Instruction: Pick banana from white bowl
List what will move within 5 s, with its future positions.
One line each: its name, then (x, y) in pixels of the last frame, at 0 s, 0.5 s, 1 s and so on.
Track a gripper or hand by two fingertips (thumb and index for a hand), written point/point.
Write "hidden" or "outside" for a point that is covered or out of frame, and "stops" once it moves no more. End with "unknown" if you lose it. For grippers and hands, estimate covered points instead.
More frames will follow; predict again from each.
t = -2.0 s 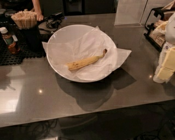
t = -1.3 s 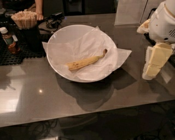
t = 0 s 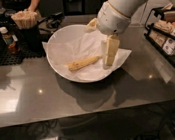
robot gripper: (106, 68)/(85, 31) (99, 67)/(82, 32) (96, 68)/(83, 35) (93, 67)/(82, 39) (88, 66)/(82, 49) (90, 69)/(84, 53) (92, 72)/(86, 56) (91, 70)/(86, 57) (92, 68)/(87, 59) stops
human hand: (26, 11)/(29, 15) (26, 11)/(29, 15) (25, 11)/(28, 15) (25, 11)/(28, 15) (25, 11)/(28, 15) (25, 11)/(29, 15) (25, 11)/(29, 15) (25, 11)/(29, 15) (25, 11)/(29, 15) (27, 10)/(32, 17) (28, 10)/(35, 18)

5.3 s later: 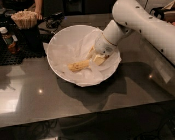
robot gripper: (92, 67)/(87, 59) (92, 68)/(86, 55) (93, 72)/(85, 45) (92, 70)/(86, 50) (90, 67)/(87, 55) (88, 64)/(87, 59) (88, 64)/(86, 58) (88, 64)/(86, 58) (88, 63)/(86, 58) (92, 70)/(86, 53) (91, 69)/(86, 55)

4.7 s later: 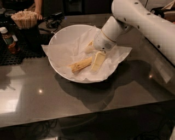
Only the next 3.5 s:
yellow banana: (85, 63) (85, 64) (84, 63) (84, 62) (85, 60) (87, 57) (89, 54) (91, 53)
robot gripper: (93, 72)/(85, 51) (90, 68)/(86, 56) (89, 67)/(87, 58) (90, 66)/(87, 57) (92, 64)/(89, 55) (94, 61)/(91, 51) (95, 58)/(92, 48) (98, 58)/(95, 46)
human hand: (29, 10)/(37, 19) (29, 10)/(37, 19) (30, 11)/(37, 20) (31, 11)/(38, 20) (31, 12)/(38, 21) stops

